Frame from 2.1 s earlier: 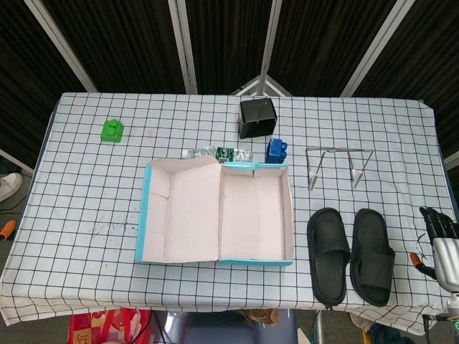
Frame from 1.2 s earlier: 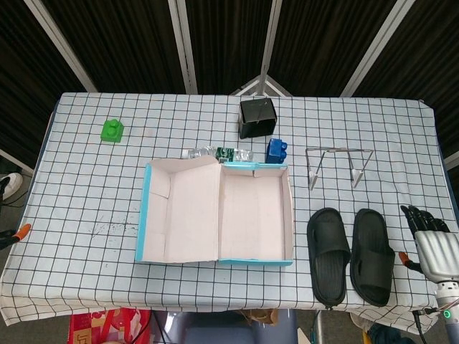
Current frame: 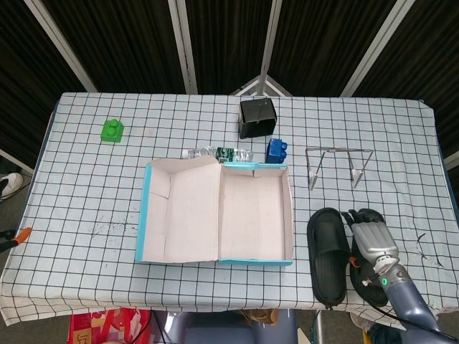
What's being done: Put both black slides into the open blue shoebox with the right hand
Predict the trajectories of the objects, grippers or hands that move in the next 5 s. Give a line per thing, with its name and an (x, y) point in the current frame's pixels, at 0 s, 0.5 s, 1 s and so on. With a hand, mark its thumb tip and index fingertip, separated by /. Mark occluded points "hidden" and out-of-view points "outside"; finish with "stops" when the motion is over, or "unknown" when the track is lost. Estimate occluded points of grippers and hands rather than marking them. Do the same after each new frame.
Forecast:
black slide sandal: (328, 257) (328, 257) (328, 257) (325, 260) (325, 260) (327, 256) (325, 246) (303, 240) (273, 230) (254, 213) (249, 202)
left robot hand: (30, 229)/(7, 181) (20, 227)/(0, 181) (24, 228)/(0, 182) (24, 227)/(0, 182) (25, 227)/(1, 181) (27, 228)/(2, 180) (27, 228)/(4, 180) (27, 227)/(3, 179) (28, 223)/(0, 177) (31, 221)/(1, 176) (32, 219)/(1, 175)
right robot hand: (351, 259)/(342, 214) (329, 254)/(320, 212) (326, 253)/(318, 213) (322, 247)/(314, 220) (321, 245)/(315, 223) (323, 243)/(316, 218) (321, 232)/(313, 203) (302, 226)/(295, 194) (275, 219)/(274, 186) (260, 206)/(261, 167) (257, 200)/(253, 162)

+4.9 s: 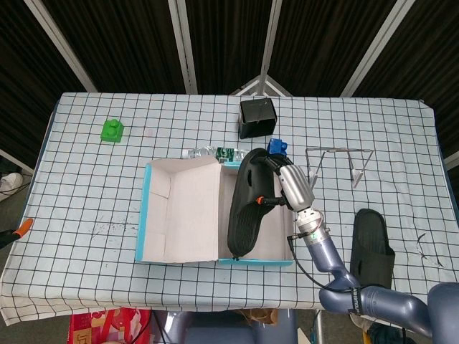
black slide sandal: (250, 202) (245, 203) (243, 207) (241, 215) (241, 222) (242, 224) (242, 214) (247, 209) (250, 214) stops
open blue shoebox: (216, 212) (216, 212) (216, 212) (214, 218) (213, 225) (213, 228) (213, 216) (216, 208) stops
right robot hand: (258, 199)/(254, 161) (252, 201)/(249, 164) (248, 205)/(249, 170) (244, 213)/(244, 179) (243, 218)/(242, 183) (244, 218)/(243, 184) (245, 207)/(247, 175) (251, 202)/(256, 172) (249, 209)/(254, 178) (245, 209)/(245, 175) (252, 206)/(251, 169)

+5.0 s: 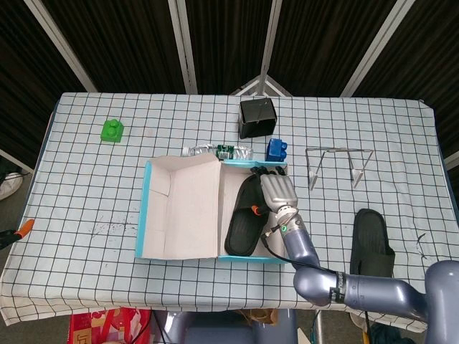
black slide sandal: (372, 258) (372, 258) (372, 258) (372, 258) (372, 258) (371, 258) (371, 258) (371, 258) (368, 257) (364, 241) (347, 212)
left robot hand: (33, 219)/(5, 175) (21, 219)/(0, 176) (17, 218)/(0, 176) stops
right robot hand: (252, 206)/(251, 169) (328, 187)/(334, 145) (381, 243)/(387, 201) (389, 268)/(394, 228) (387, 286)/(390, 246) (376, 291)/(380, 250) (371, 287)/(372, 247) (370, 287)/(371, 250) (368, 283)/(370, 254) (367, 269)/(369, 237) (350, 241)/(357, 206)

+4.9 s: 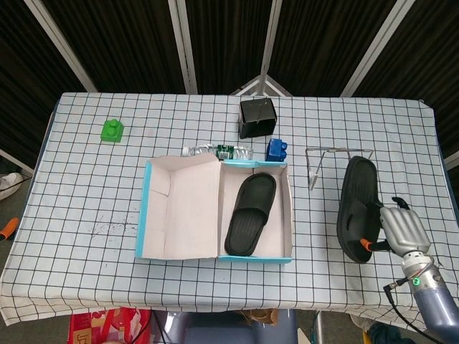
black slide sandal: (359, 211) (299, 218) (255, 219) (253, 211) (257, 207) (260, 207) (264, 208) (265, 208) (267, 207) (269, 206) (270, 205)
right robot hand: (361, 240)/(369, 206) (306, 243)/(309, 206) (264, 239)/(266, 203) (259, 228)/(264, 194) (261, 225)/(267, 193) (264, 228)/(270, 196) (267, 230)/(272, 199) (268, 232)/(274, 201) stops

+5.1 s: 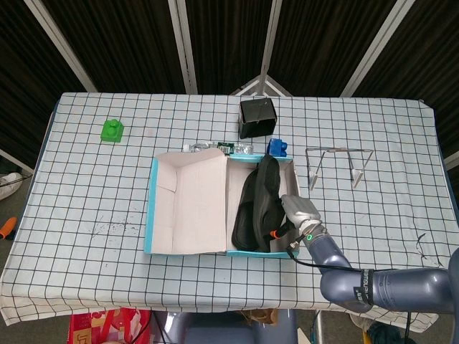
black slide sandal: (270, 204) (268, 198) (270, 188) (276, 196) (279, 203) (279, 207) (278, 208) (273, 207) (270, 201) stops
right robot hand: (271, 233)/(275, 203) (270, 226)/(275, 194) (273, 216)/(280, 185) (279, 224)/(285, 193) (282, 231)/(285, 201) (283, 235)/(285, 205) (282, 237)/(283, 208) (279, 236)/(278, 207) (277, 230)/(277, 201) (281, 222)/(281, 190) (276, 201)/(274, 178)

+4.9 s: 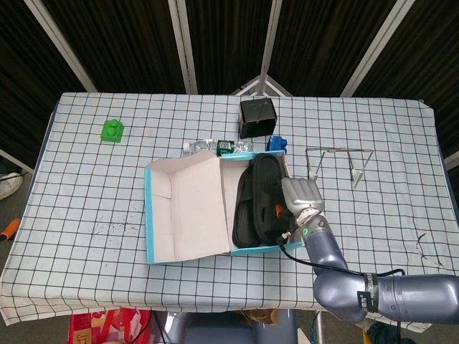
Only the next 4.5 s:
right robot hand: (278, 206)/(276, 180) (265, 182)/(266, 169) (265, 184)/(264, 172) (261, 188)/(260, 177) (260, 189)/(259, 178) (263, 190)/(261, 178) (261, 187)/(258, 174) (259, 176)/(252, 165) (302, 196)/(293, 189) (382, 237)/(377, 210)

